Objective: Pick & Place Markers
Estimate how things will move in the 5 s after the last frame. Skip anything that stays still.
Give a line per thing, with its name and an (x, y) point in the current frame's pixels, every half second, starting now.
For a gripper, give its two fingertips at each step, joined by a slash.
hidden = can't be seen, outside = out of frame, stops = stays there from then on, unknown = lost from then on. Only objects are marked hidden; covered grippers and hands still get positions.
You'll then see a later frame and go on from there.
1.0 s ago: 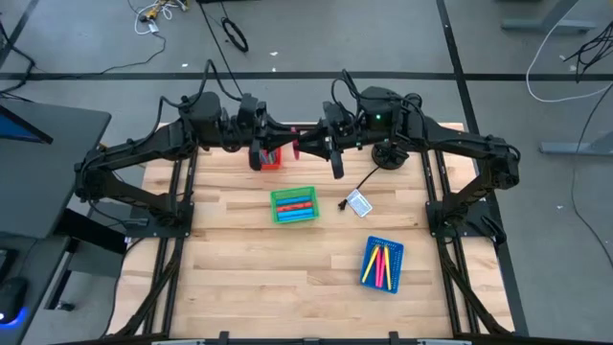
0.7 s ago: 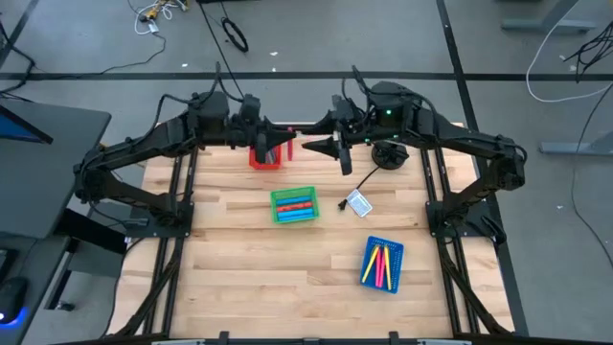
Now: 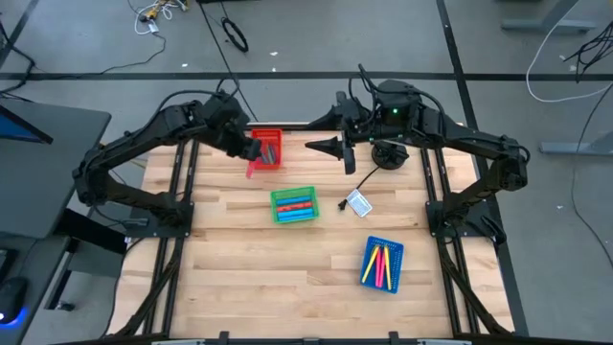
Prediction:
pink marker: (253, 162) (250, 150) (255, 132) (257, 135) (259, 140) (261, 146) (263, 151) (259, 154) stops
robot's left gripper: (260, 153)/(262, 154) (253, 152)/(254, 152) (261, 124)/(263, 124) (259, 124)/(261, 124) (265, 141)/(267, 141) (268, 148)/(270, 148) (265, 148)/(276, 146) (263, 127)/(274, 126) (266, 100)/(273, 107) (247, 130)/(244, 148) (198, 139)/(197, 156)
robot's right gripper: (306, 145)/(305, 129) (305, 143)/(304, 127) (306, 142)/(305, 125) (306, 142)/(305, 126) (307, 143)/(305, 126) (307, 145)/(306, 129) (307, 146)/(306, 129) (308, 138)/(308, 122) (309, 134)/(311, 119) (311, 138)/(312, 124) (361, 143)/(362, 129)

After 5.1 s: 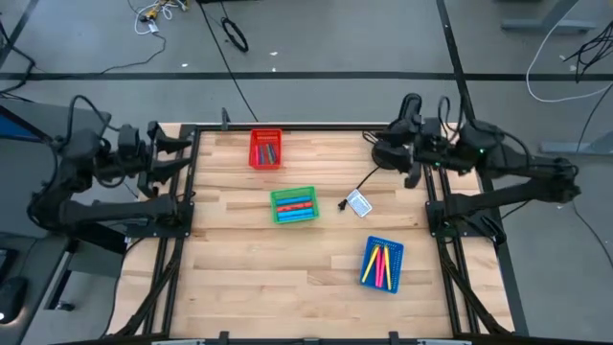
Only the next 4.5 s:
robot's left gripper: (196, 142)/(195, 159) (204, 160)/(204, 175) (214, 169)/(214, 184) (229, 176)/(228, 190) (235, 179)/(234, 192) (238, 178)/(238, 191) stops
robot's right gripper: (370, 147)/(371, 133) (384, 171)/(385, 159) (386, 182)/(386, 171) (384, 186)/(383, 176) (383, 185)/(383, 175) (378, 187)/(381, 179) stops

